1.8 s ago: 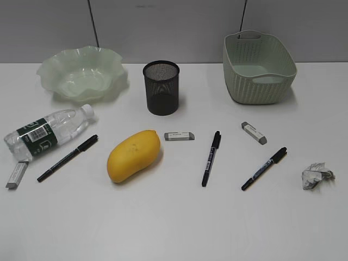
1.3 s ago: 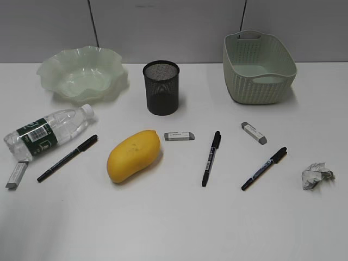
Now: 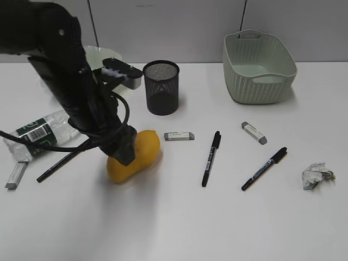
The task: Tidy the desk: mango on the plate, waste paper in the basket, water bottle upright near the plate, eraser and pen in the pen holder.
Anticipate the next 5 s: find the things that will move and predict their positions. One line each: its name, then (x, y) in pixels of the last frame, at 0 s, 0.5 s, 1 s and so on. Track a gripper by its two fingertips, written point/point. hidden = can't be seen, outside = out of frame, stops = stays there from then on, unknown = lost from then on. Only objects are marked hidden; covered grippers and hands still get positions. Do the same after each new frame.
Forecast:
yellow mango: (134, 156) (133, 154) (132, 153) (125, 124) (104, 69) (71, 50) (82, 68) (87, 75) stops
robot's left gripper: (104, 141)/(128, 160) (110, 150)/(131, 169) (117, 149)/(136, 167) (117, 140)/(134, 155) (76, 51)/(99, 59) (59, 56)/(82, 59) (69, 74)/(92, 76) (64, 61)/(89, 63) (34, 62)/(61, 63) outside/(10, 76) outside

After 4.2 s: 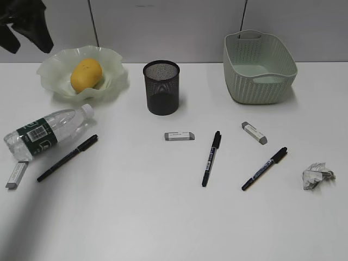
crumpled waste paper: (318, 176) (318, 176) (318, 176) (318, 176) (318, 176) (318, 176) (318, 176) (317, 175) (316, 169) (315, 94) (309, 23)
robot's left gripper: (17, 49)/(46, 49) outside outside stops
robot's right gripper: outside outside outside outside outside outside (328, 174)/outside (311, 164)/(338, 178) (316, 170)/(323, 174) (320, 129)/(323, 130) (309, 24)/(312, 26)

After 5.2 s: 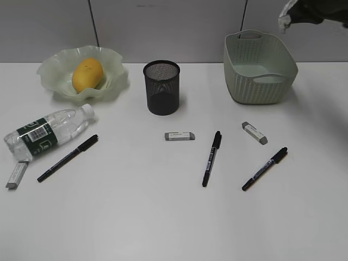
crumpled waste paper: (288, 15) (265, 57) (251, 70) (247, 70) stops
robot's left gripper: outside outside outside outside outside outside outside outside outside outside/(12, 100) (24, 102)/(48, 115)
robot's right gripper: (289, 17)/(291, 19) (261, 48)/(272, 53) (254, 49)/(279, 56) (288, 39)/(318, 40) (343, 11)/outside outside outside stops

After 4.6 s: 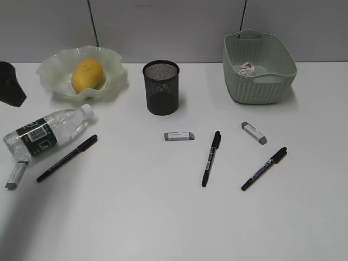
clear water bottle with green label: (48, 133) (48, 133) (48, 133) (47, 133) (46, 131) (42, 98) (26, 86) (13, 69) (16, 71) (24, 78) (31, 84)
robot's left gripper: outside/(17, 101) (28, 103)/(51, 115) (45, 114)/(62, 130) (46, 120)/(62, 137) (50, 124)/(61, 137) (44, 94)/(59, 106) (24, 80)/(45, 83) outside/(24, 63) (2, 65)/(28, 62) (15, 82)/(39, 78) (21, 83)/(45, 81)

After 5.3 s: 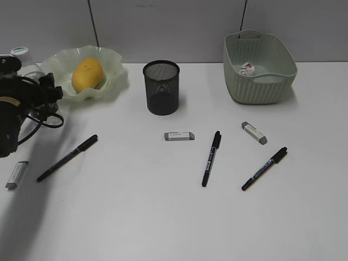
robot's left gripper: (21, 80)/(52, 78) (19, 96)/(51, 95) (19, 109)/(52, 108) outside/(20, 149) outside outside stops
robot's right gripper: outside outside outside outside outside outside outside outside (300, 138)/(333, 148) (271, 138)/(300, 149) (270, 154)/(295, 164)

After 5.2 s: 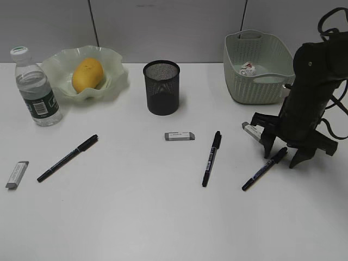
black marker pen: (265, 169) (272, 173) (259, 153) (220, 97) (181, 42) (164, 44) (162, 78) stops
robot's right gripper: (269, 155)/(292, 164) (277, 156)/(284, 159) (274, 140)/(282, 143) (233, 41)/(240, 43) outside (160, 23)/(166, 22) (156, 50)/(171, 47) (176, 54)/(197, 49) (230, 92)/(253, 84) (304, 122)/(332, 114) outside

